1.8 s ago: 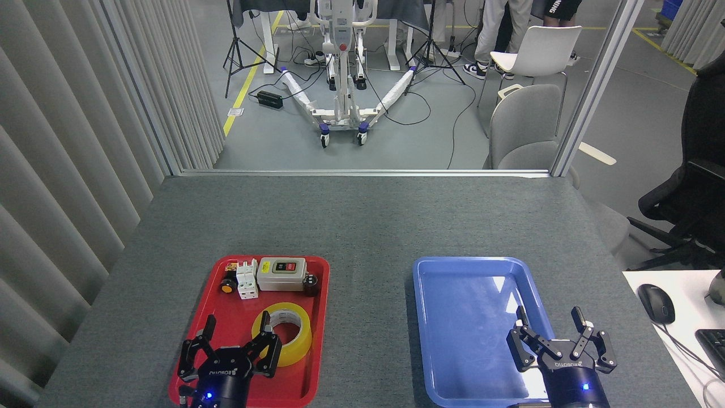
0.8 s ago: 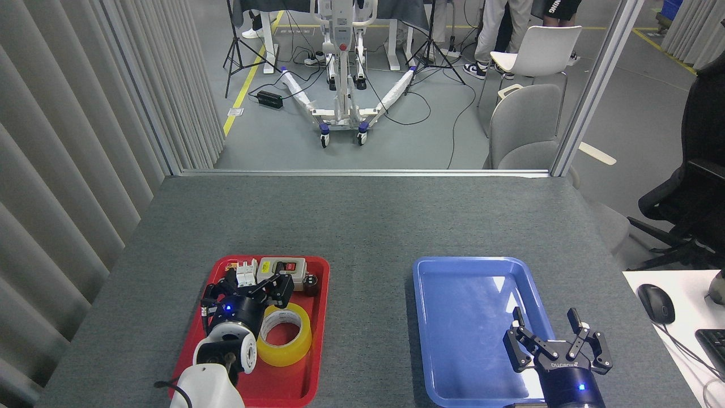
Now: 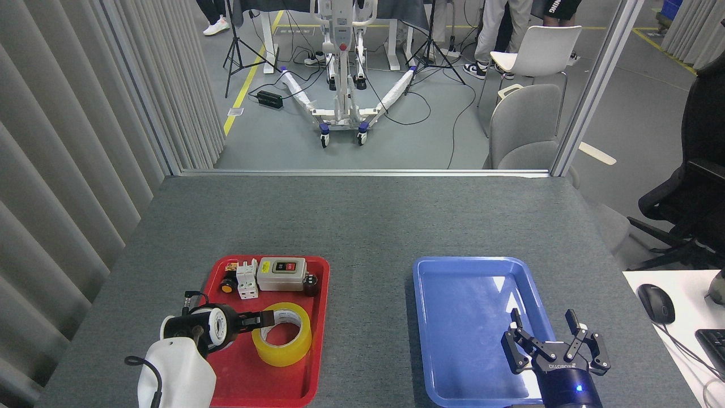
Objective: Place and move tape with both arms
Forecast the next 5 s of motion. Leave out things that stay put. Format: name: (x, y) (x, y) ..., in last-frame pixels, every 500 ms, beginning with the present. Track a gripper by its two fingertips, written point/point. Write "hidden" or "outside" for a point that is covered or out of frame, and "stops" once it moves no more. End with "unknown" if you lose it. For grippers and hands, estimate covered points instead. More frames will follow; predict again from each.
yellow tape roll: (282, 333) (282, 333) (282, 333) (275, 335) (273, 329) (300, 302) (338, 300) (364, 333) (356, 356) (351, 360) (350, 359)
robot's left gripper: (221, 322)/(264, 315) (223, 326)/(267, 319) (230, 334)/(265, 329) (239, 332)/(254, 331) (250, 330)/(250, 330) (285, 307)/(285, 307) (341, 315)/(341, 315) (366, 345)/(366, 345) (361, 365)/(361, 365) stops
robot's right gripper: (565, 311)/(514, 311) (557, 312)/(507, 312) (551, 312)/(500, 313) (547, 313)/(497, 313) (547, 313)/(497, 313) (548, 309)/(498, 311) (541, 297)/(490, 307) (497, 305)/(462, 346) (446, 316)/(427, 361) (406, 316)/(393, 359) (376, 318)/(361, 349)

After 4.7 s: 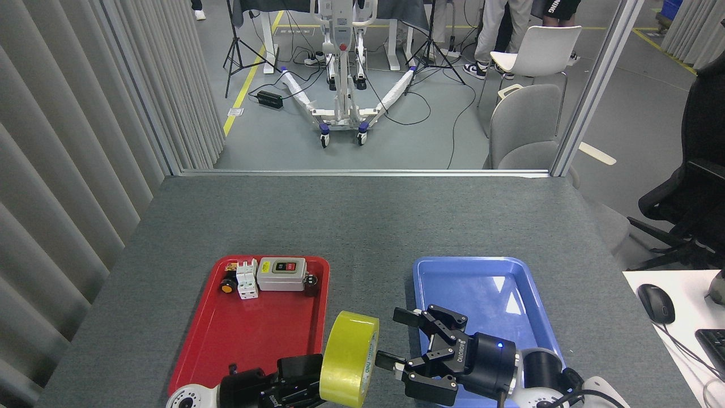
yellow tape roll: (350, 359) (350, 358) (349, 357) (347, 357) (345, 360) (345, 362) (346, 362) (347, 362) (360, 361) (415, 337) (482, 316)
robot's left gripper: (355, 368)/(355, 368) (356, 367)/(356, 367) (355, 365)/(355, 365) (353, 364)/(353, 364) (351, 366)/(351, 366) (349, 370)/(348, 365) (343, 367)/(342, 357) (335, 365)/(335, 353) (313, 346)/(312, 334) (230, 300)/(254, 285) (209, 280)/(262, 280)
robot's right gripper: (392, 316)/(377, 357) (366, 318)/(352, 345) (348, 326)/(339, 345) (347, 328)/(340, 341) (347, 328)/(341, 340) (349, 329)/(343, 341) (349, 330)/(343, 341) (349, 330)/(343, 342) (352, 331)/(347, 343) (420, 312)/(414, 321) (504, 308)/(493, 309)

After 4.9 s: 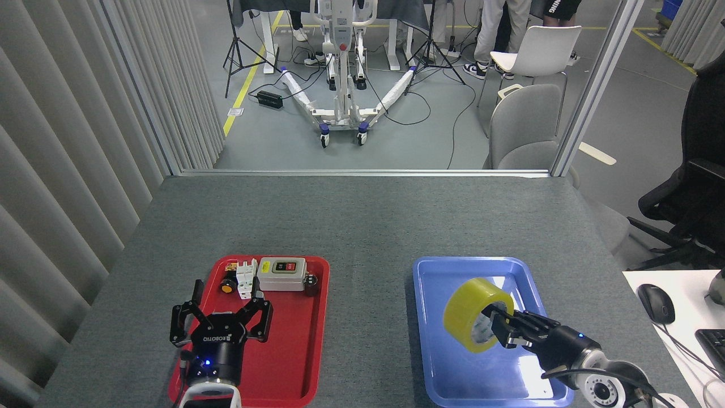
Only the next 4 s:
yellow tape roll: (478, 314) (495, 321) (494, 320) (483, 323) stops
robot's left gripper: (204, 277)/(255, 274) (226, 287)/(276, 294) (218, 296)/(267, 305) (219, 291)/(268, 301) (223, 297)/(271, 305) stops
robot's right gripper: (491, 306)/(482, 307) (520, 326)/(510, 325) (513, 325)/(503, 324) (507, 324)/(489, 322) (511, 309)/(483, 307) (549, 261)/(507, 264) (592, 292)/(543, 293) (612, 317)/(560, 315) (615, 326)/(562, 327)

